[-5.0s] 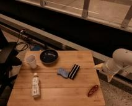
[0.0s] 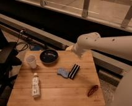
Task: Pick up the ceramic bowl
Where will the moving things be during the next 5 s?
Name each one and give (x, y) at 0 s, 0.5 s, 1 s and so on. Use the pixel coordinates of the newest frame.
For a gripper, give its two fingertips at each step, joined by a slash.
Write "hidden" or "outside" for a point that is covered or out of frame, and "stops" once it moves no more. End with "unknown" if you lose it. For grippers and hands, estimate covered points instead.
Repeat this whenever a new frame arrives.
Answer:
robot's right gripper: (67, 52)/(80, 58) (62, 50)/(75, 56) (57, 50)/(71, 56) (54, 50)/(68, 55) (52, 49)/(65, 54) (52, 49)/(65, 54) (53, 53)/(65, 58) (52, 53)/(63, 59) (50, 54)/(62, 59) (50, 54)/(61, 59) (50, 55)/(61, 60)

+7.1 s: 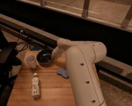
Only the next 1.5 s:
black ceramic bowl: (45, 57) (45, 56) (44, 54) (43, 52)
robot's right gripper: (51, 59)/(54, 61) (52, 58)/(53, 58) (52, 55)/(53, 56) (51, 54)/(53, 55)

